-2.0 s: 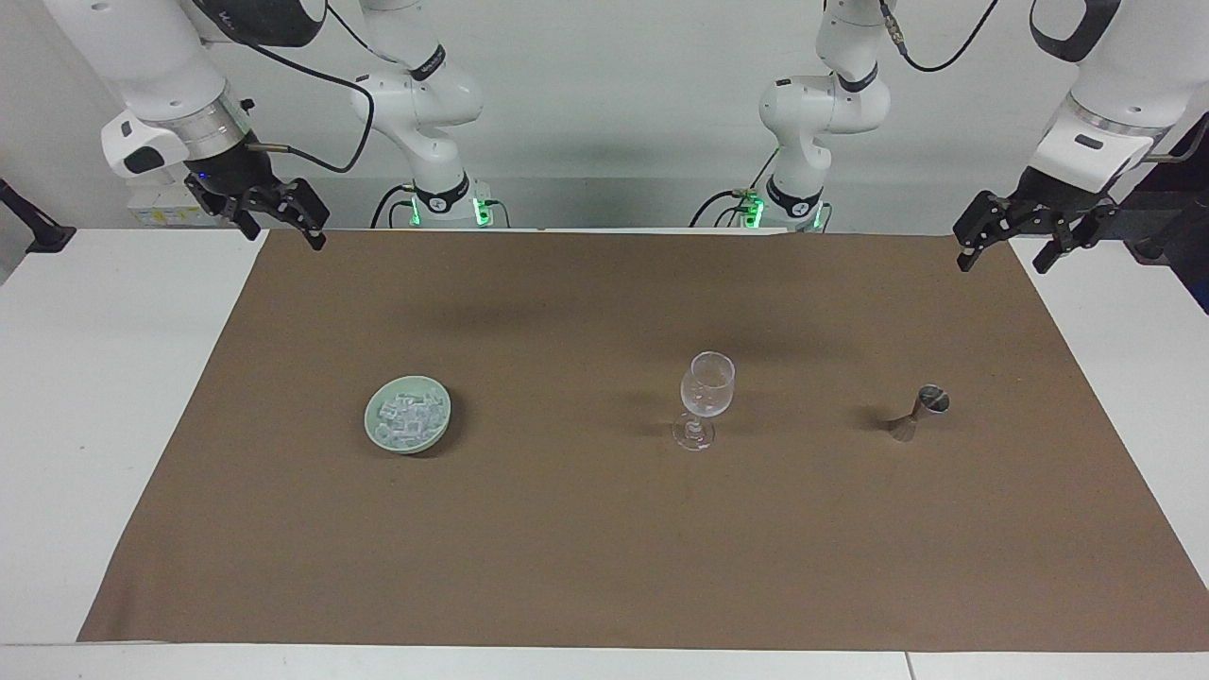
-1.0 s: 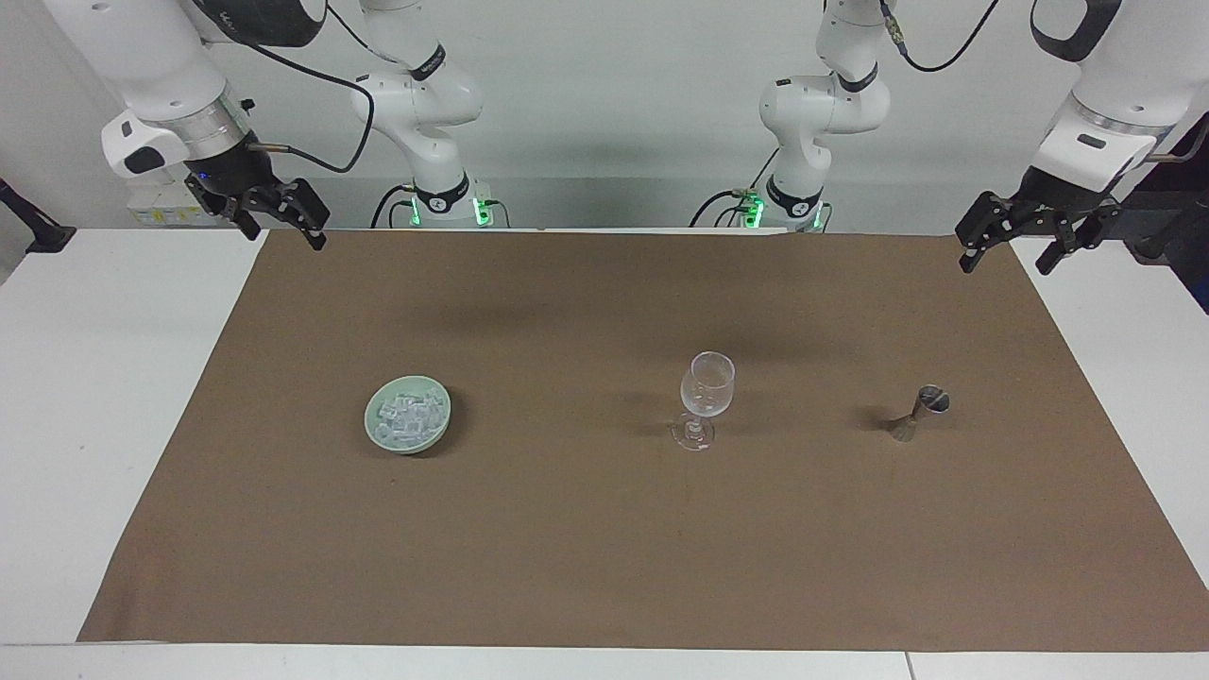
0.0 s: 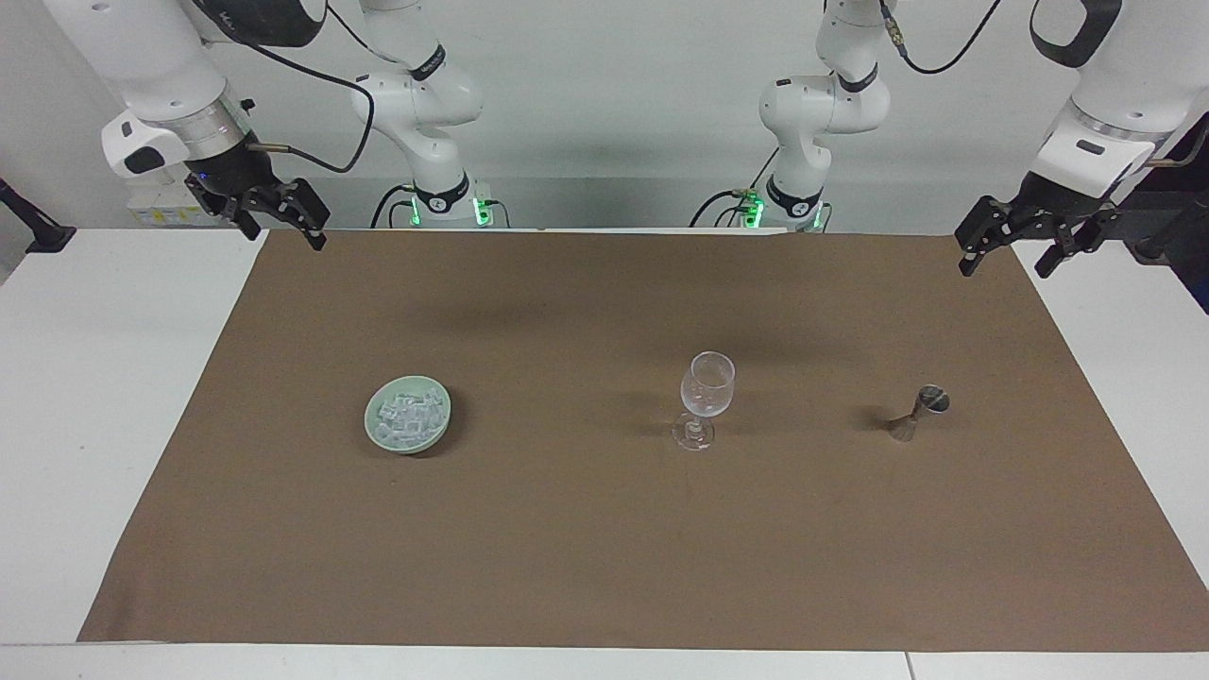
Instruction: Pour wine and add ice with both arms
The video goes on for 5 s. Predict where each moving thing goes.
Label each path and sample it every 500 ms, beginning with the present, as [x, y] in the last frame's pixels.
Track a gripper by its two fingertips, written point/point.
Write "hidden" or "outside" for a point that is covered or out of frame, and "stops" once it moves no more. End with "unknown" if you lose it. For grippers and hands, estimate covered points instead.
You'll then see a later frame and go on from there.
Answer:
robot's left gripper: [966, 275]/[1036, 276] [968, 275]/[1039, 278] [1009, 286]/[1078, 311] [1016, 325]/[1068, 370] [1006, 354]/[1042, 405] [956, 377]/[978, 429] [925, 384]/[943, 435] [918, 396]/[938, 441] [911, 401]/[926, 435] [903, 398]/[917, 432] [903, 402]/[916, 428]
robot's right gripper: [257, 235]/[319, 244] [257, 235]/[319, 244] [257, 235]/[319, 244] [257, 235]/[319, 244] [257, 235]/[319, 244] [248, 246]/[311, 255] [230, 248]/[295, 256] stops

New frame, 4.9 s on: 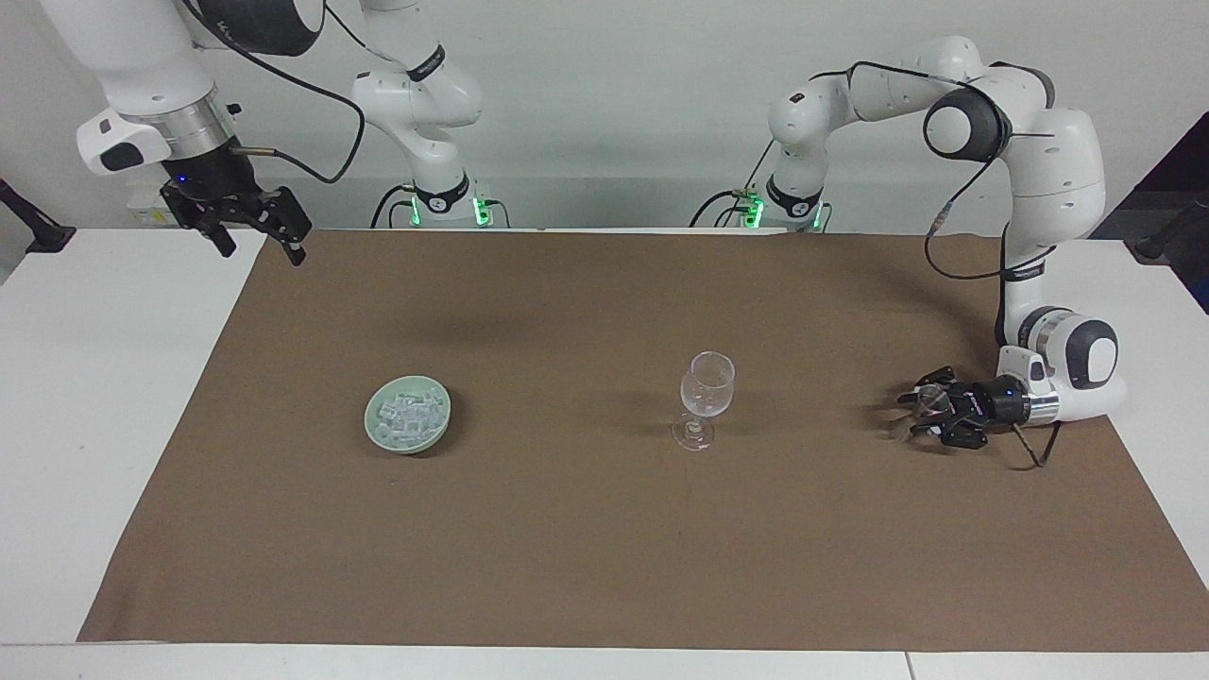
metal jigger: [920, 412] [918, 410] [918, 408] [929, 384] [892, 373] [848, 366] [811, 363] [796, 360] [792, 362] [778, 360] [772, 358]
robot's left gripper: [903, 401]/[916, 428] [906, 409]/[912, 422] [906, 409]/[911, 421] [916, 386]/[921, 399] [883, 374]/[888, 387] [832, 369]/[836, 382] [797, 369]/[801, 382] [784, 365]/[787, 377] [775, 366]/[778, 379] [766, 366]/[769, 379] [762, 362]/[764, 374]

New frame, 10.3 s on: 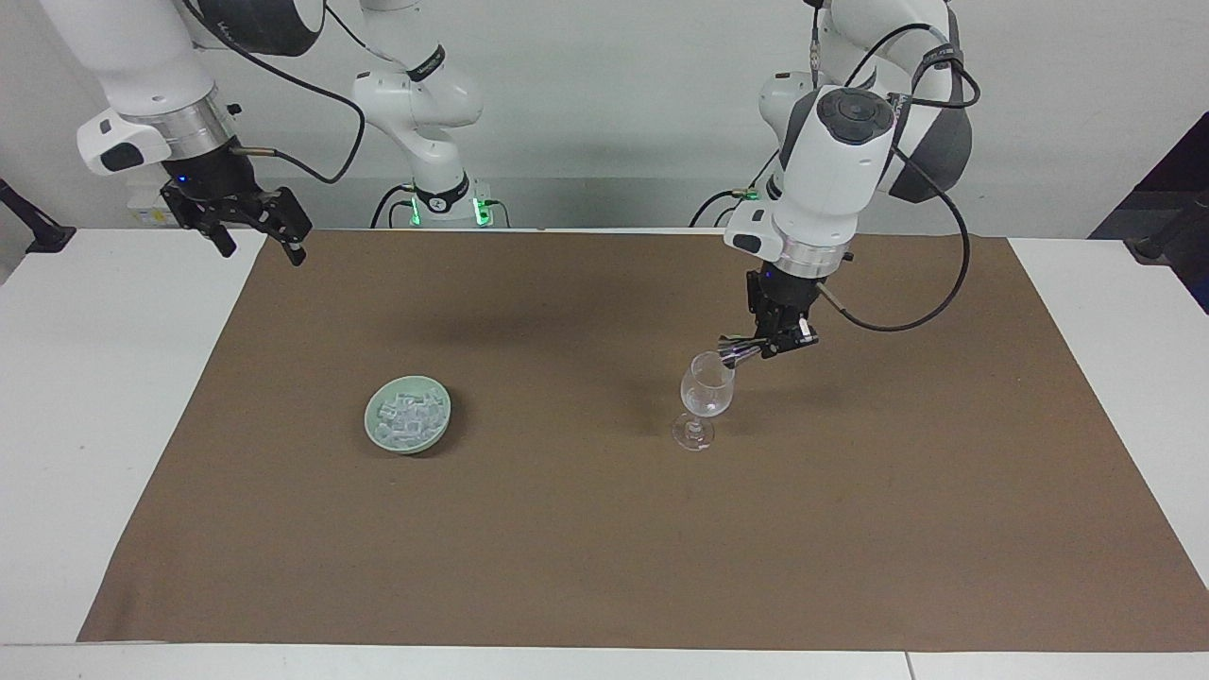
metal jigger: [754, 348] [753, 340] [763, 340] [768, 339] [793, 344] [845, 353] [921, 368] [944, 377] [948, 383] [936, 389] [929, 393]
robot's left gripper: [762, 345]/[769, 355] [756, 338]/[763, 348] [769, 337]/[776, 347] [773, 336]/[783, 346] [791, 339]/[802, 350] [854, 352]/[862, 366] [910, 372]/[915, 386] [938, 375]/[942, 387] [931, 386]/[935, 398] [919, 392]/[924, 403] [916, 393]/[920, 404]
robot's right gripper: [232, 252]/[298, 260] [232, 252]/[298, 260] [232, 252]/[298, 260] [232, 252]/[298, 260] [232, 252]/[298, 260] [236, 252]/[302, 260] [241, 253]/[308, 260] [242, 250]/[307, 258] [242, 250]/[307, 257] [244, 251]/[310, 258] [307, 312]/[373, 313]

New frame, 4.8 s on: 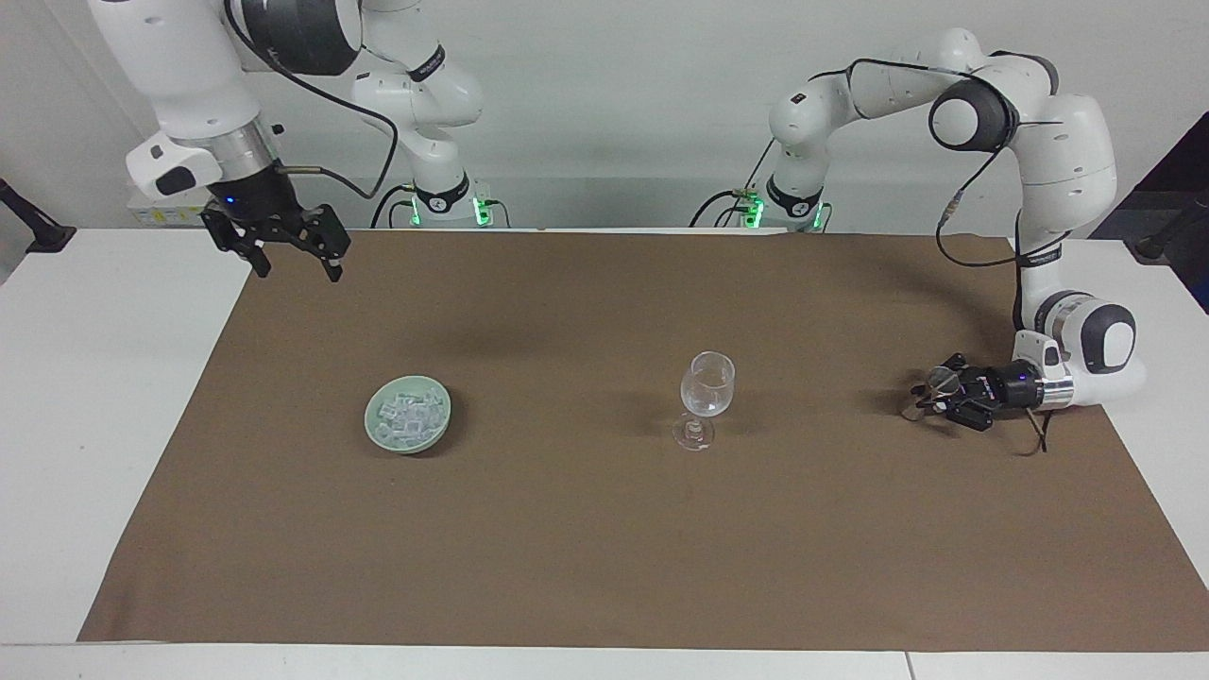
clear ice cube: [408, 412] [408, 412] [408, 412] [408, 412] [408, 412] [408, 412] [408, 412] [408, 412] [408, 412] [397, 385] [399, 368]
robot's left gripper: [916, 393]/[921, 404] [914, 394]/[918, 405] [916, 388]/[925, 410] [942, 375]/[958, 408] [986, 350]/[1004, 383] [980, 325]/[997, 365] [912, 304]/[940, 346] [921, 284]/[978, 314] [947, 284]/[1014, 286] [951, 272]/[1018, 271] [955, 274]/[1023, 271]
robot's right gripper: [270, 274]/[337, 278] [331, 367]/[394, 360] [363, 390]/[419, 379] [379, 399]/[422, 391] [382, 406]/[420, 399] [385, 414]/[420, 407] [393, 414]/[417, 410] [403, 414]/[417, 411] [401, 414]/[414, 411] [392, 383]/[406, 382] [402, 337]/[417, 337]

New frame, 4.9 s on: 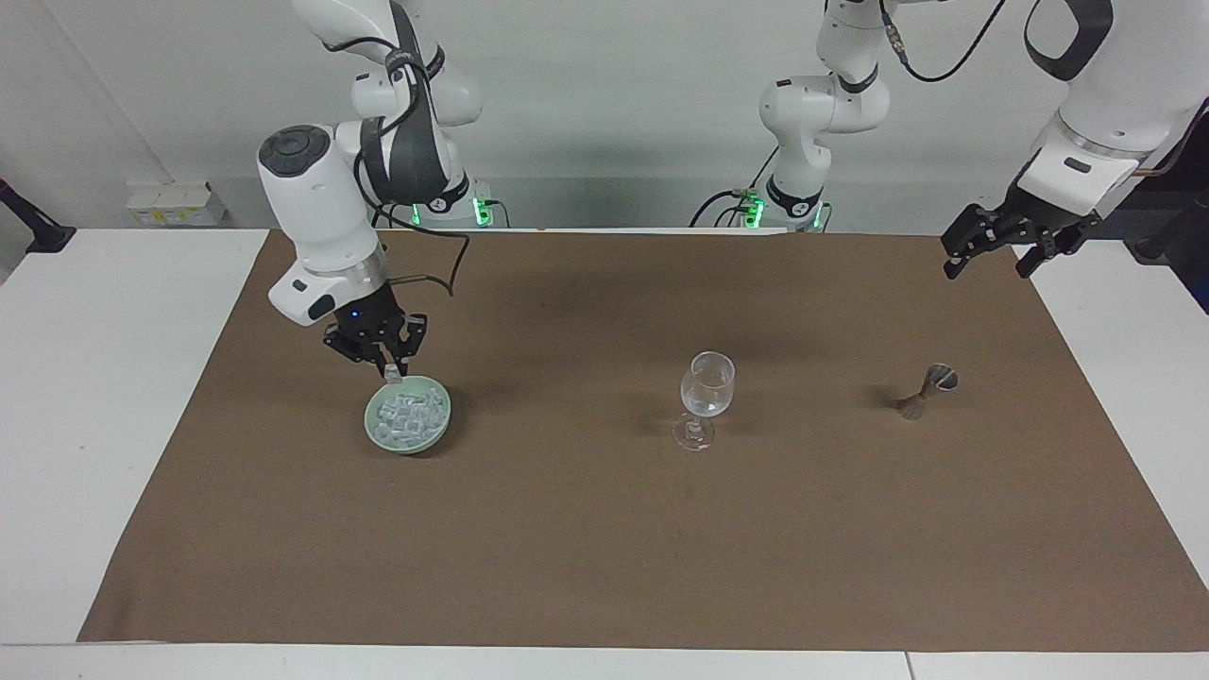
clear ice cube: [391, 374] [468, 316] [551, 314] [660, 317] [695, 340] [706, 353] [711, 360] [714, 364] [706, 394] stops
robot's right gripper: [401, 342]/[416, 341] [460, 312]/[475, 312] [587, 315]/[600, 315] [656, 315]/[670, 315] [696, 343]/[710, 343] [708, 357]/[722, 357] [710, 362]/[724, 362] [708, 364]/[729, 364] [700, 362]/[738, 362] [684, 367]/[748, 362] [559, 399]/[627, 406]

